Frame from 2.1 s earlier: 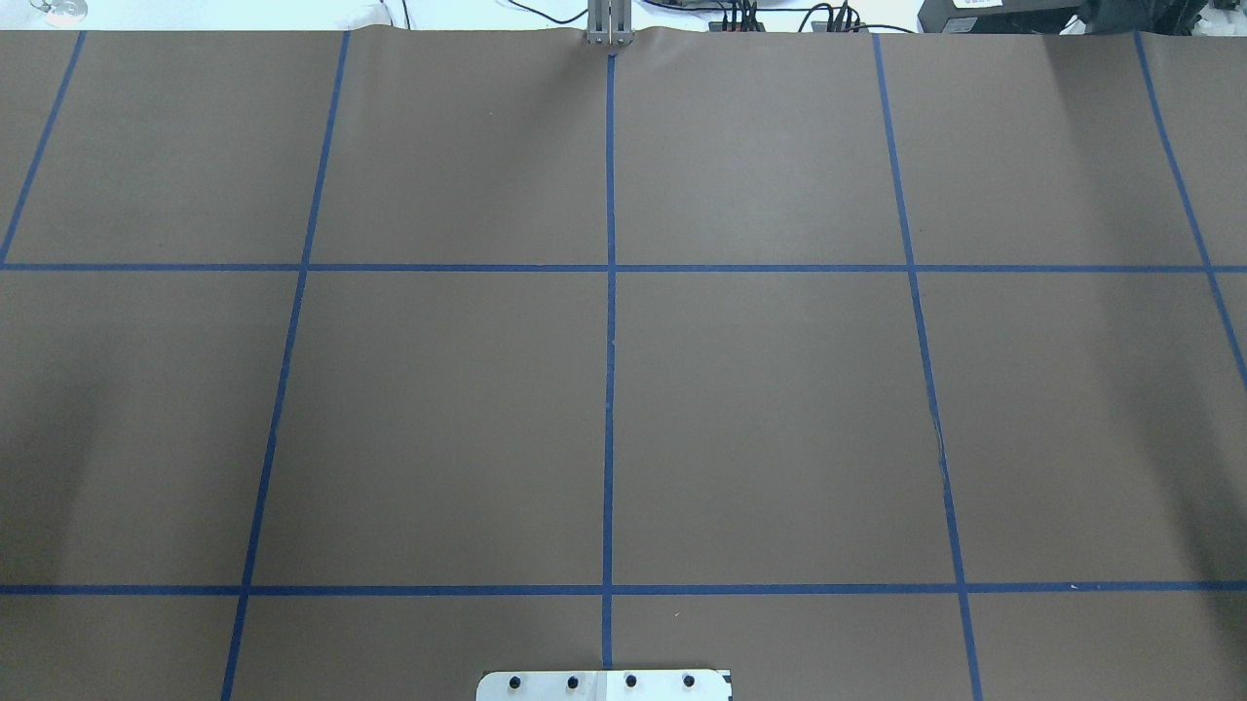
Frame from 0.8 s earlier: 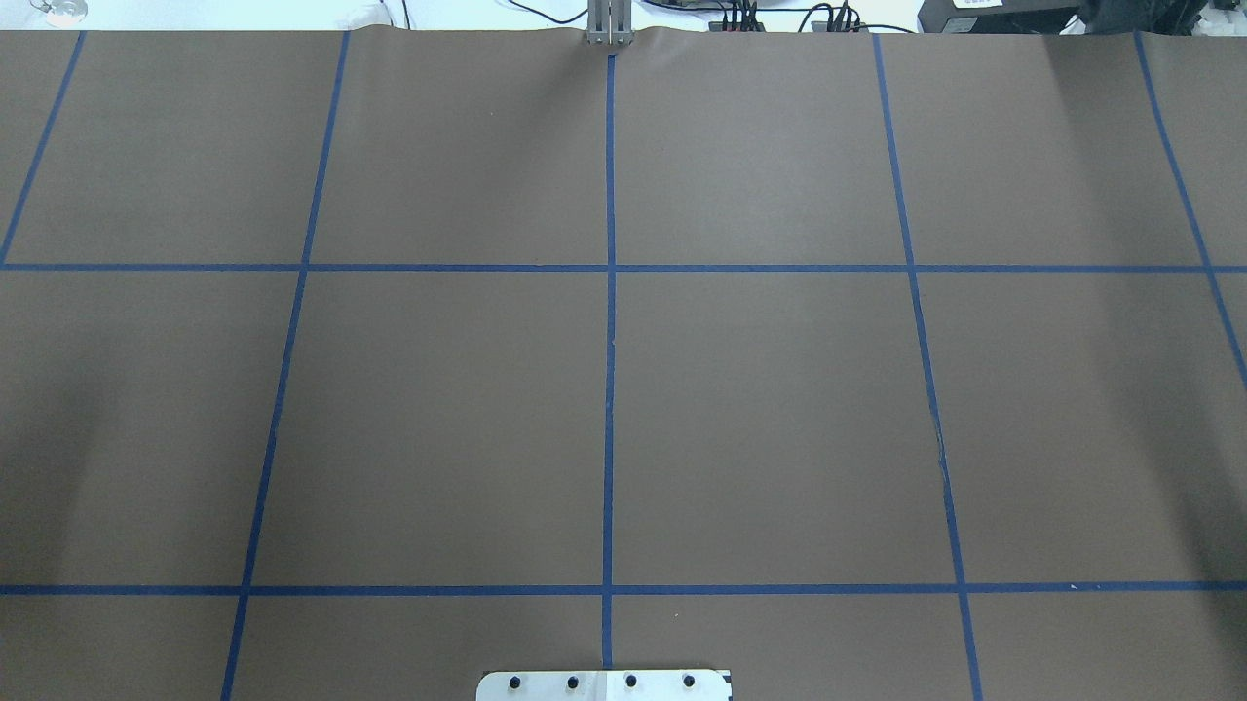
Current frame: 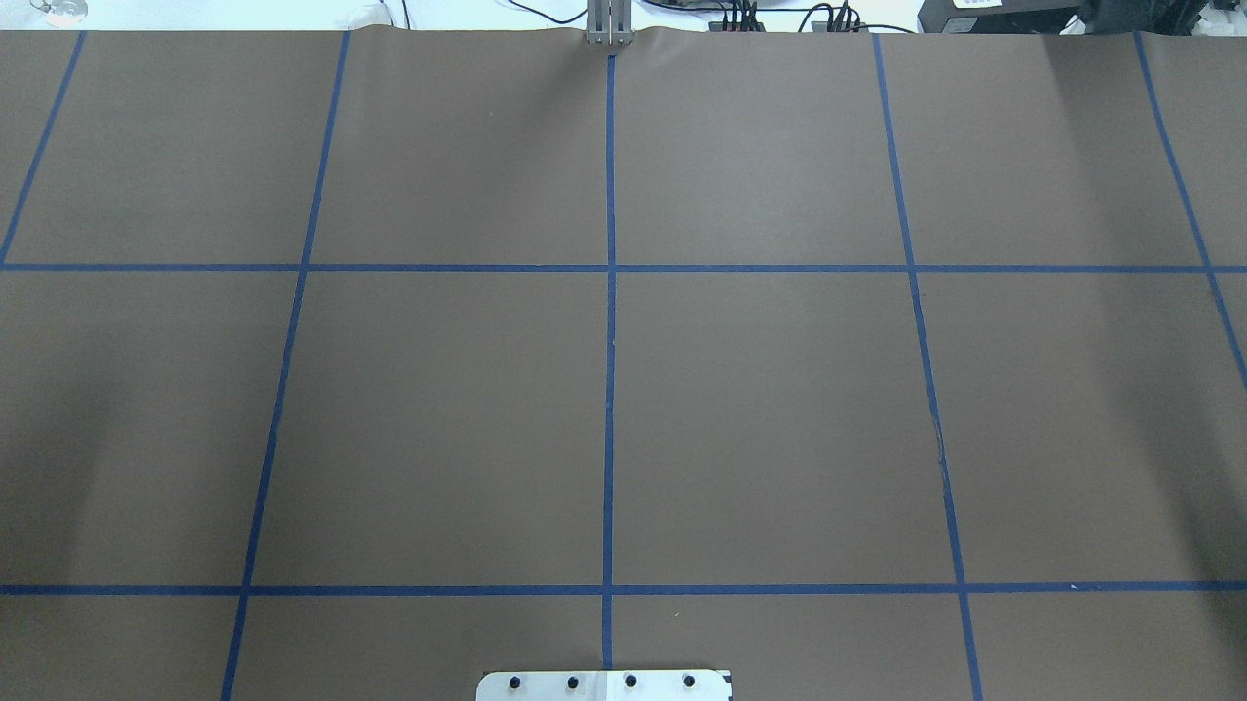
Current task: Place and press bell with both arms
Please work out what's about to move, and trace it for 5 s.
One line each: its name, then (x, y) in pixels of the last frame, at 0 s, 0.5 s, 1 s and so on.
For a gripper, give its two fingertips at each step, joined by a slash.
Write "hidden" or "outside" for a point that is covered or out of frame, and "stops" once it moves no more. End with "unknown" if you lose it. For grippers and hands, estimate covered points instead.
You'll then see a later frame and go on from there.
light blue bell: hidden hidden hidden hidden (239, 377) (428, 332) (535, 340) (584, 363) (617, 382) stops
robot's left gripper: outside outside outside (57, 464)/(98, 478) (202, 379)/(248, 390) (403, 344)/(454, 348) (525, 370)/(577, 370) (576, 403)/(628, 403) (585, 409)/(639, 410) (577, 397)/(648, 398) (560, 336)/(637, 334)

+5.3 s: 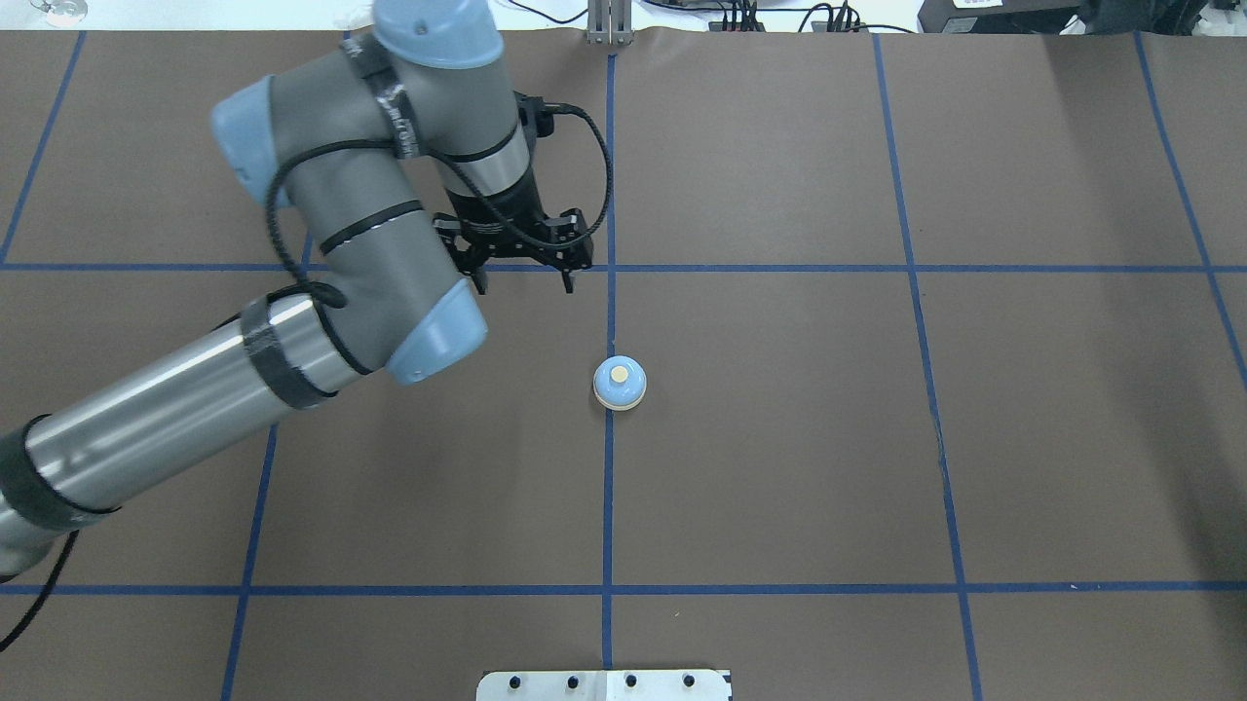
robot's left gripper: (483, 303)/(562, 304) (256, 270)/(329, 290) outside/(25, 287) outside outside outside stops
robot's right gripper: outside outside (1232, 235)/outside (1033, 205)/(1112, 211) (853, 223)/(936, 234) (728, 286)/(812, 293) (595, 321)/(676, 328) (599, 346)/(624, 348) (617, 357)/(617, 357) (614, 367)/(614, 367) (617, 371)/(617, 371)

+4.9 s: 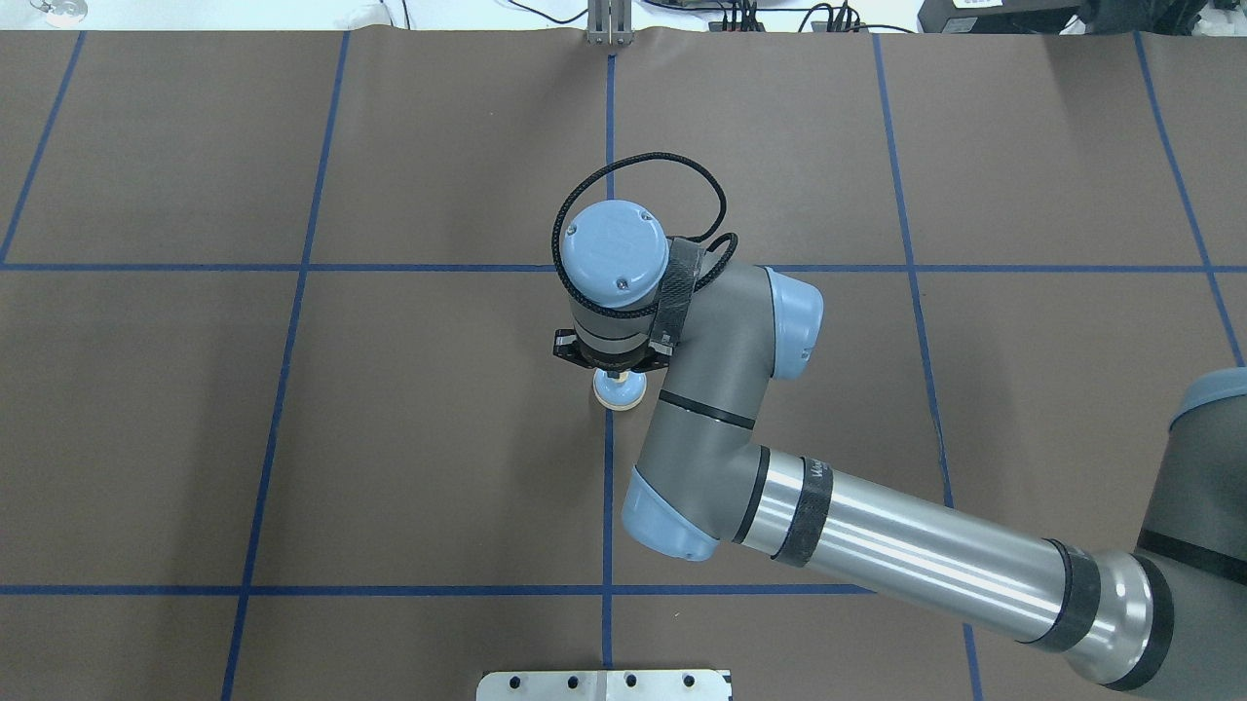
robot's right gripper: (616, 370)/(616, 370) (625, 373)/(625, 373) (622, 373)/(622, 373) (615, 366)/(618, 366) (680, 285)/(732, 287) (880, 210)/(956, 197) (1143, 208)/(1219, 183) outside outside outside outside

